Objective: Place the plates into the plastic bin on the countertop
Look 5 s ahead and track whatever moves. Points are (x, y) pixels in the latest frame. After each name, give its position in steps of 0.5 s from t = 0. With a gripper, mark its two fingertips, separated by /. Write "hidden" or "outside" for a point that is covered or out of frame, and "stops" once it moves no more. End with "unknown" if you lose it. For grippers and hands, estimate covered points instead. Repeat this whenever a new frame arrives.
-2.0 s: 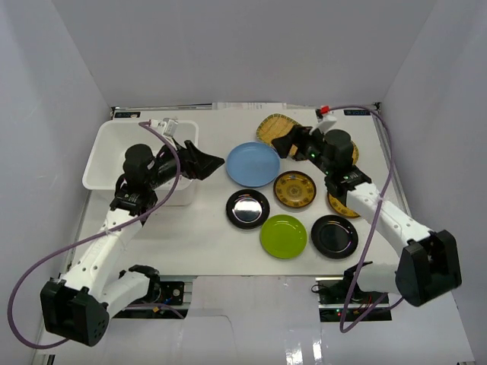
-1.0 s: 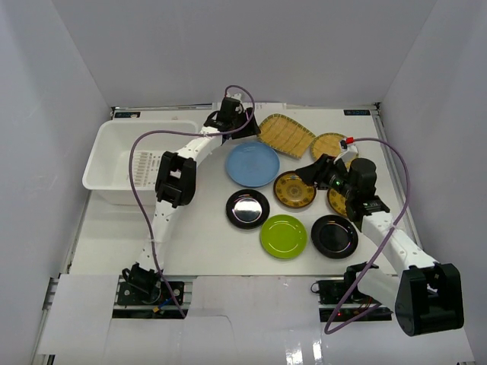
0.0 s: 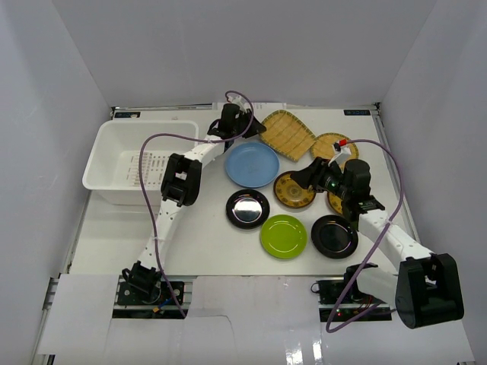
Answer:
fan-shaped woven bamboo plate: (288, 135) (283, 112) (244, 97) (166, 138) (155, 159) (158, 167) stops
round woven bamboo plate: (334, 151) (334, 151) (334, 151) (334, 151) (334, 151) (334, 151) (333, 149) (332, 145) (288, 141) (243, 138) (179, 125)
robot's left gripper: (263, 129)/(265, 129) (268, 105)/(269, 104) (170, 80)/(172, 80) (122, 146)/(124, 144) (130, 161)/(132, 159) (126, 167)/(141, 149) (153, 140)/(173, 131) (203, 144)/(218, 144) (233, 155)/(247, 156) (244, 154)/(244, 154) (189, 138)/(189, 138)
robot's right gripper: (291, 174)/(301, 175) (294, 168)/(305, 170) (296, 162)/(307, 163) (293, 167)/(304, 168) (306, 149)/(319, 152) (341, 152)/(351, 162) (351, 156)/(358, 166) (349, 150)/(349, 150) (307, 131)/(307, 131) (287, 146)/(287, 146) (280, 153)/(285, 155)

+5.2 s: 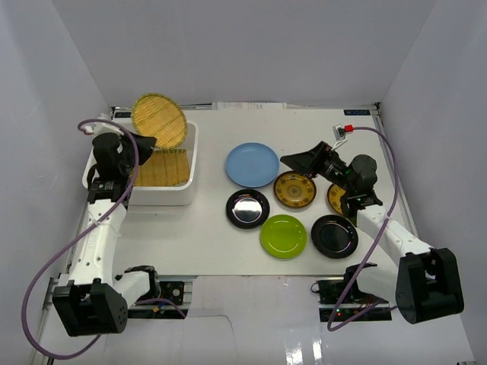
round woven bamboo plate: (159, 121) (147, 147) (153, 167) (155, 171) (155, 172) (155, 172) (155, 172) (155, 172) (155, 172) hidden hidden
blue plate: (253, 164) (253, 164) (253, 164) (251, 163) (253, 150) (254, 137) (236, 135) (163, 132) (148, 165) (153, 173) (152, 173)
robot's left gripper: (155, 139)/(155, 139) (140, 171)/(141, 170) (133, 177)/(146, 158) (149, 145)/(166, 133) (204, 139)/(222, 137) (220, 145)/(236, 144) (219, 136)/(220, 136) (129, 151)/(129, 150) (121, 181)/(138, 165) (121, 149)/(141, 135) (224, 177)/(235, 178)
robot's right gripper: (281, 157)/(287, 158) (277, 158)/(285, 158) (273, 152)/(284, 152) (272, 160)/(275, 159) (278, 138)/(278, 138) (280, 133)/(280, 133) (275, 141)/(288, 140) (269, 167)/(281, 165) (272, 171)/(284, 168) (286, 169)/(296, 169) (310, 184)/(317, 186)

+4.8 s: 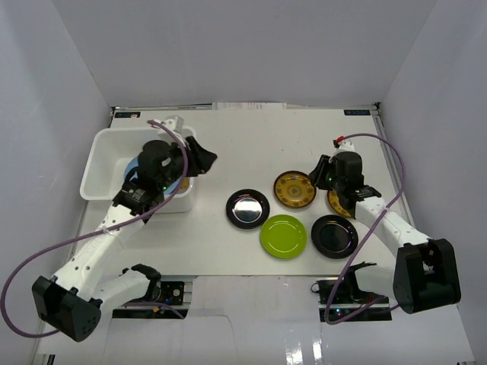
black plate: (247, 209) (247, 209) (247, 209) (247, 209) (249, 208) (242, 195) (188, 148) (161, 157) (158, 175) stops
yellow patterned plate: (294, 189) (294, 189) (294, 189) (294, 189) (289, 189) (289, 183) (291, 177) (266, 161) (211, 147) (172, 153) (161, 174)
robot's left gripper: (205, 156)/(215, 154) (220, 211)/(239, 210) (216, 218)/(234, 216) (222, 215)/(233, 213) (228, 207)/(230, 207) (226, 190)/(227, 190) (190, 144)/(191, 144) (130, 160)/(131, 159) (129, 175)/(147, 158) (139, 133)/(159, 123) (172, 138)/(191, 136)
robot's right gripper: (309, 175)/(315, 176) (311, 193)/(321, 195) (309, 194)/(315, 196) (308, 194)/(313, 195) (308, 192)/(308, 192) (309, 184)/(309, 184) (313, 177)/(313, 177) (293, 162)/(293, 162) (229, 140)/(229, 140) (180, 141)/(180, 141) (158, 156)/(170, 150)

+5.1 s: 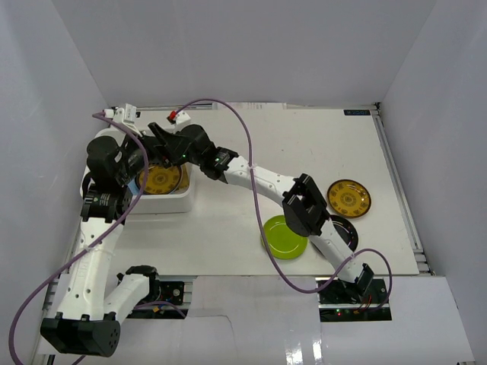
green plate: (284, 236) (284, 236) (284, 236) (284, 237) (284, 235) (269, 208) (193, 137) (156, 162) (153, 175) stops
yellow patterned plate: (348, 198) (348, 198) (348, 198) (347, 197) (344, 194) (338, 189) (334, 175) (265, 152) (189, 150) (161, 159) (154, 173)
robot's left gripper: (173, 138)/(191, 137) (214, 161)/(223, 162) (253, 217)/(272, 222) (255, 232)/(270, 235) (266, 233)/(266, 233) (257, 201)/(258, 201) (165, 140)/(165, 140) (134, 174)/(134, 174) (128, 166)/(145, 147) (162, 133)/(180, 125) (222, 153)/(237, 150)
robot's right gripper: (158, 155)/(170, 150) (276, 145)/(277, 145) (368, 188)/(375, 195) (360, 198)/(369, 211) (354, 201)/(357, 208) (351, 204)/(351, 204) (352, 189)/(352, 189) (284, 150)/(284, 150) (207, 148)/(207, 148) (167, 158)/(173, 157) (242, 137)/(246, 137)

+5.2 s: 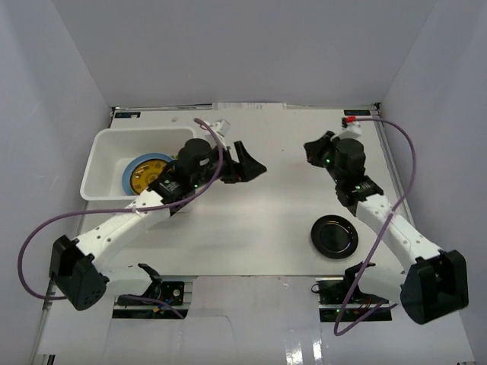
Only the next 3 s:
black plate: (334, 236) (334, 236) (331, 235) (284, 184) (187, 157) (160, 167) (158, 168)
robot's left gripper: (249, 169)/(266, 169) (291, 223)/(305, 227) (319, 233)/(321, 234) (273, 180)/(273, 180) (146, 155)/(146, 155) (132, 179)/(144, 167) (153, 146)/(170, 138)
robot's right gripper: (304, 144)/(304, 144) (354, 156)/(358, 158) (346, 156)/(349, 158) (341, 155)/(347, 158) (290, 171)/(296, 172) (281, 174)/(289, 175) (280, 162)/(299, 161)

